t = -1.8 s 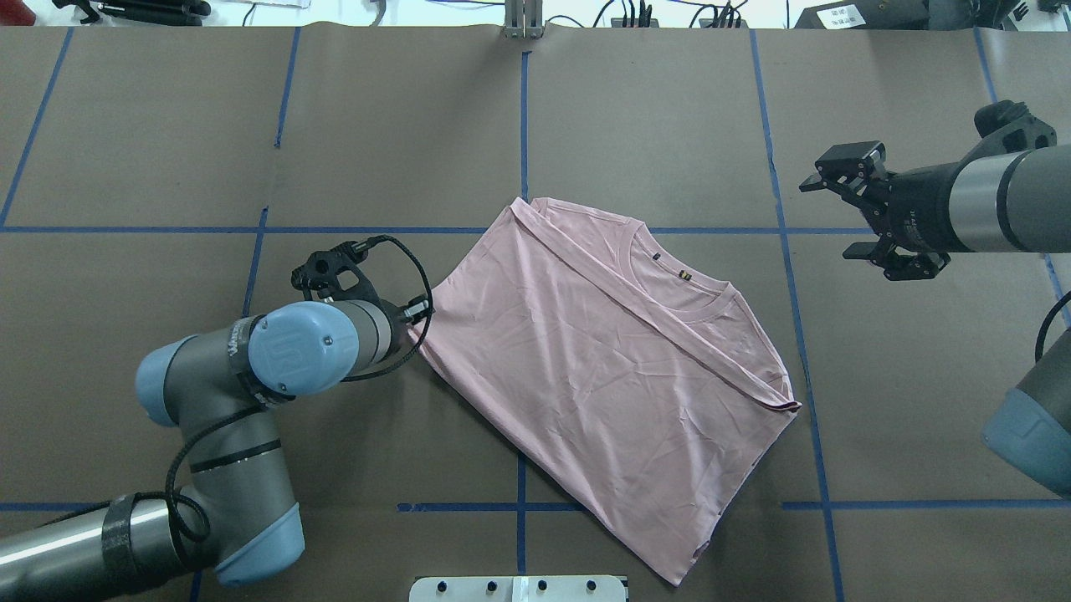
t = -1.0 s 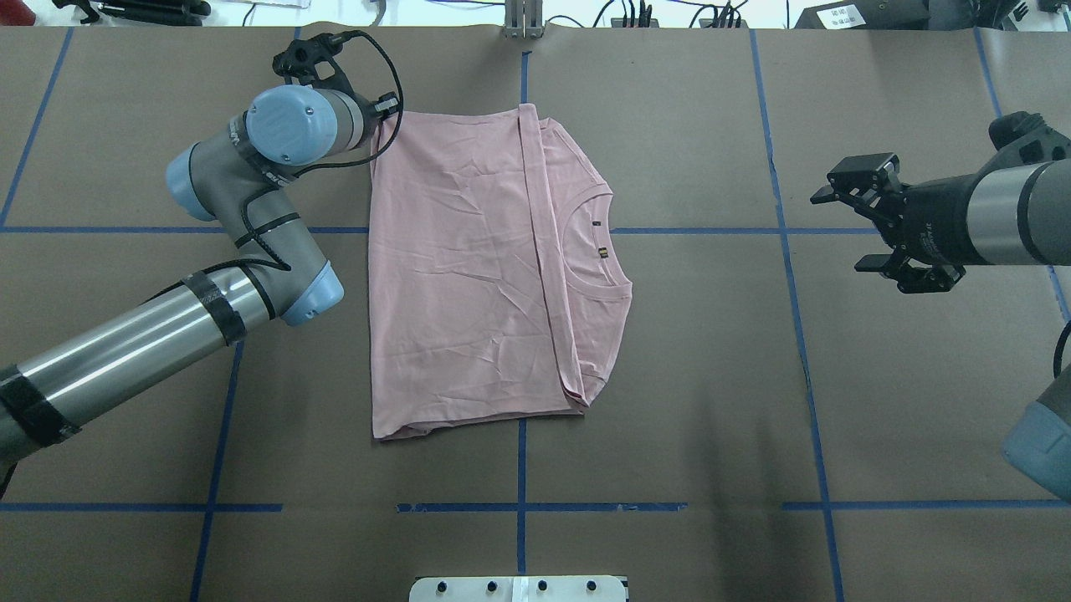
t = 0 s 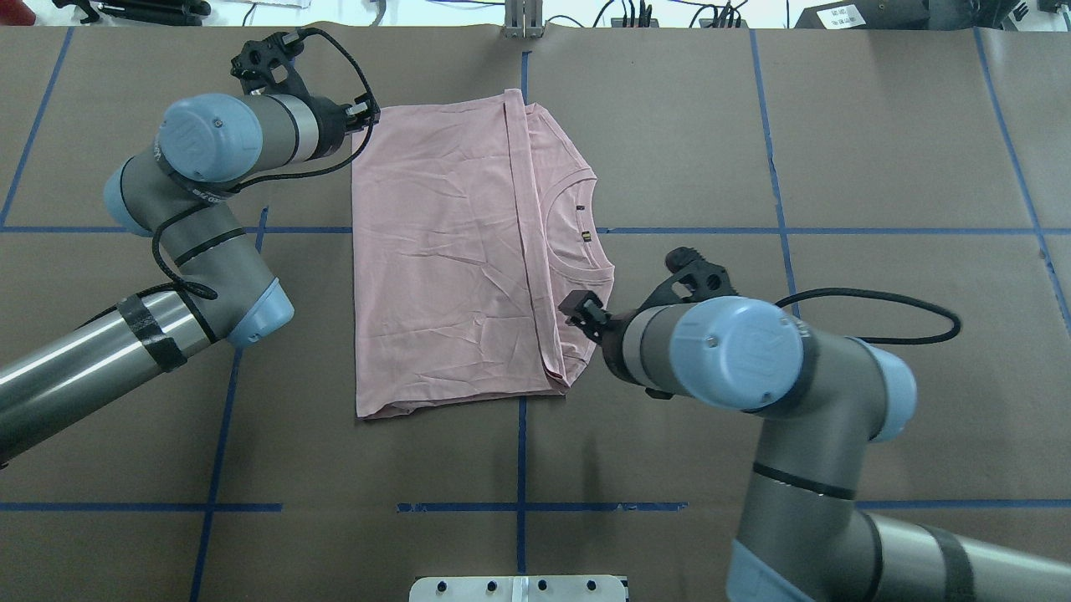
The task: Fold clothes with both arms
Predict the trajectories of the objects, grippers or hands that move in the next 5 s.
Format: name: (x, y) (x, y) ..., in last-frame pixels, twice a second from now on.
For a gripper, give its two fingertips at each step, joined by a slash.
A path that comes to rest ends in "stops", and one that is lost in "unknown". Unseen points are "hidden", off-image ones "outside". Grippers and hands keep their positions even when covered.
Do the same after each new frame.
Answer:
robot's left gripper: (362, 122)/(375, 116) (370, 139)/(384, 131) (374, 145)/(387, 137) (374, 145)/(387, 137) (375, 144)/(388, 137) (375, 144)/(389, 137) (376, 144)/(389, 136) (379, 145)/(392, 138) (383, 151)/(396, 144) stops
robot's right gripper: (579, 319)/(629, 365) (536, 345)/(581, 384) (530, 347)/(571, 382) (538, 351)/(576, 380) (544, 354)/(579, 380) (549, 359)/(576, 379) (559, 368)/(559, 368) (558, 368)/(559, 368) (552, 359)/(569, 372) (548, 352)/(578, 376) (551, 353)/(578, 374)

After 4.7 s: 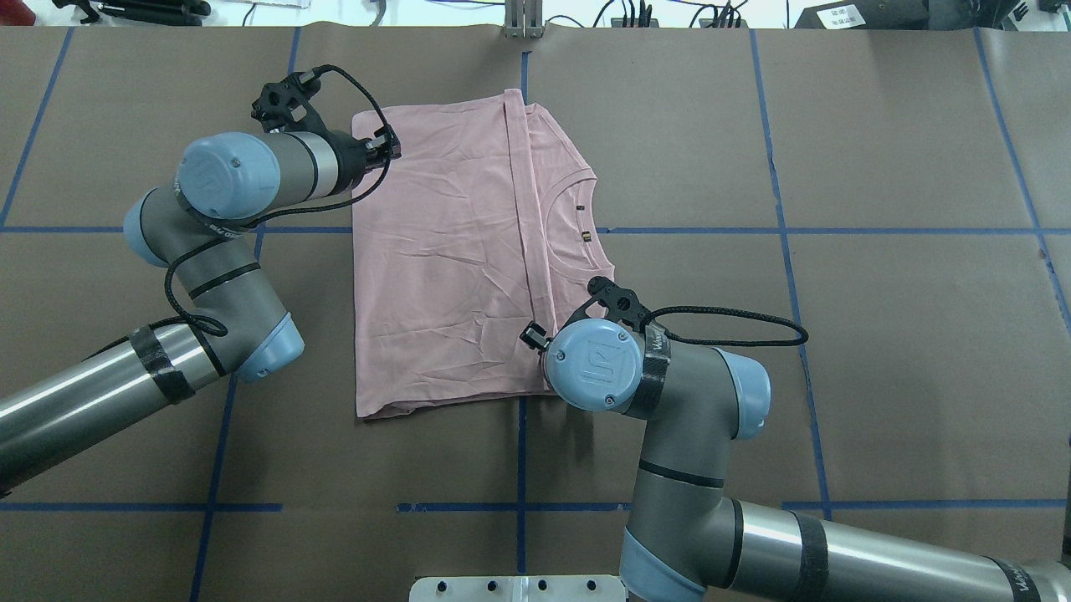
pink T-shirt: (474, 252) (474, 252) (474, 252) (476, 257) (491, 286) (504, 310) stops
robot's left gripper: (385, 158)/(398, 150) (386, 158)/(399, 150) (388, 156)/(402, 148) (400, 167)/(412, 157) (404, 269)/(418, 256) (398, 419)/(419, 402) (376, 460)/(398, 444) (374, 464)/(395, 450) (389, 468)/(401, 459) (377, 484)/(403, 466) (387, 485)/(403, 474)
robot's right gripper: (548, 352)/(579, 376) (554, 356)/(574, 372) (561, 365)/(562, 365) (566, 366)/(566, 367) (590, 399)/(591, 400) (596, 421)/(597, 422) (600, 426)/(601, 426) stops

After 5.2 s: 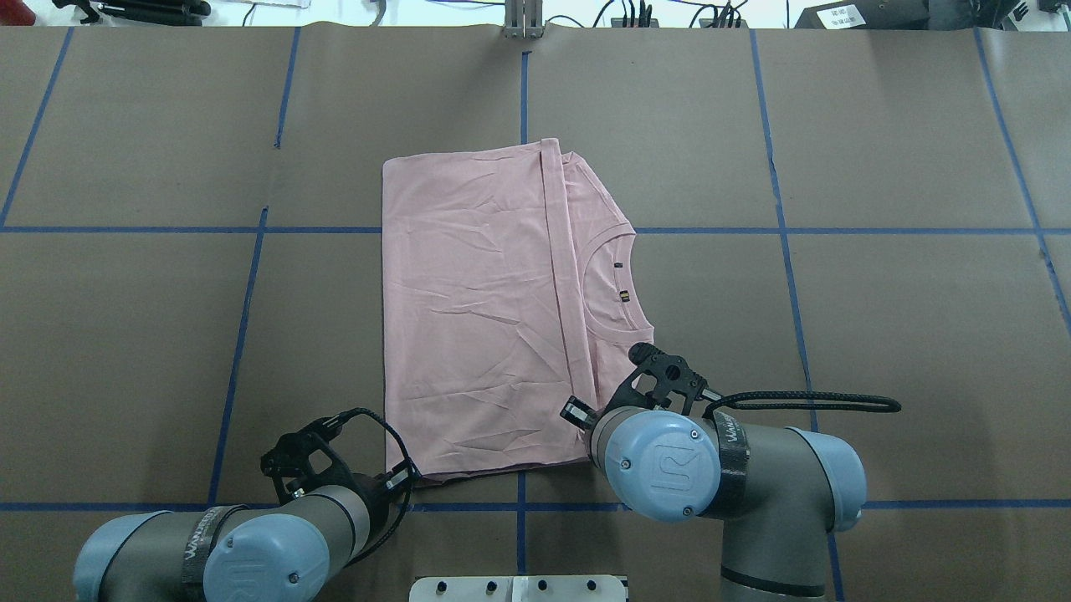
pink T-shirt: (507, 313) (507, 313) (507, 313) (509, 321) (519, 358) (513, 320) (515, 309) (518, 299) (525, 284) (532, 268) (532, 268)
robot's left gripper: (387, 485)/(403, 475) (388, 484)/(400, 476) (394, 480)/(395, 480) (398, 475)/(399, 475) (382, 470)/(383, 469) (377, 382)/(377, 381) (373, 284)/(374, 283) (376, 237)/(377, 236) (363, 187)/(369, 184) (330, 168)/(357, 158) (283, 183)/(311, 177)
robot's right gripper: (600, 428)/(601, 429) (600, 428)/(601, 429) (599, 429)/(601, 429) (599, 428)/(600, 428) (629, 439)/(630, 440) (633, 358)/(634, 359) (607, 272)/(607, 273) (580, 233)/(581, 234) (583, 190)/(585, 191) (585, 106)/(620, 131) (679, 95)/(732, 124)

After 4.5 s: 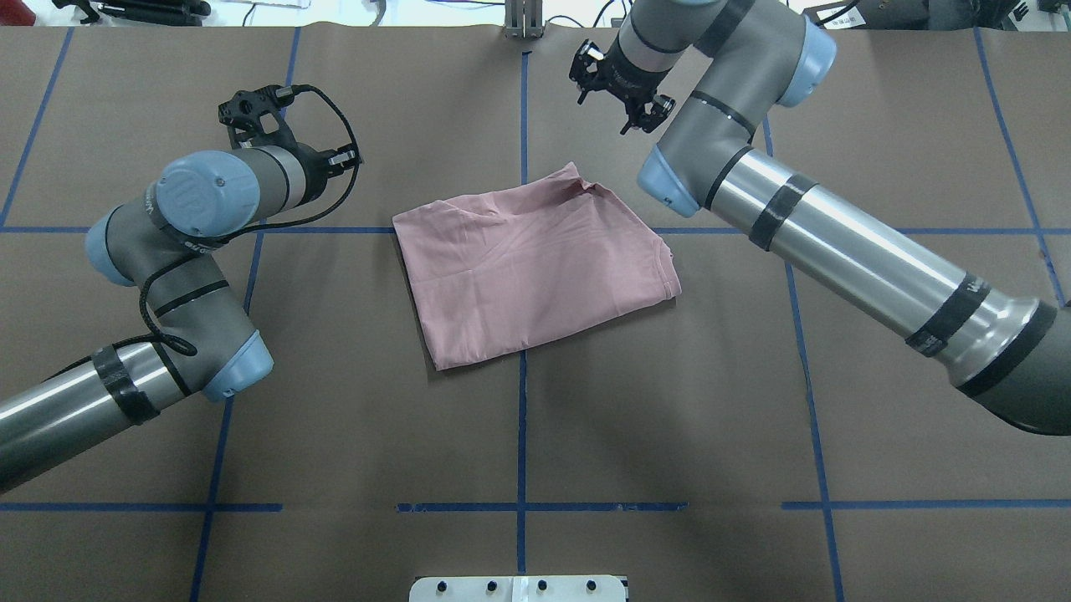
robot's left gripper: (329, 168)/(356, 159) (278, 184)/(307, 178) (81, 159)/(111, 166) outside outside outside outside outside outside outside outside
robot's right gripper: (587, 103)/(624, 129) (687, 96)/(740, 124) (883, 112)/(942, 123) (1060, 158)/outside outside outside outside outside outside outside outside

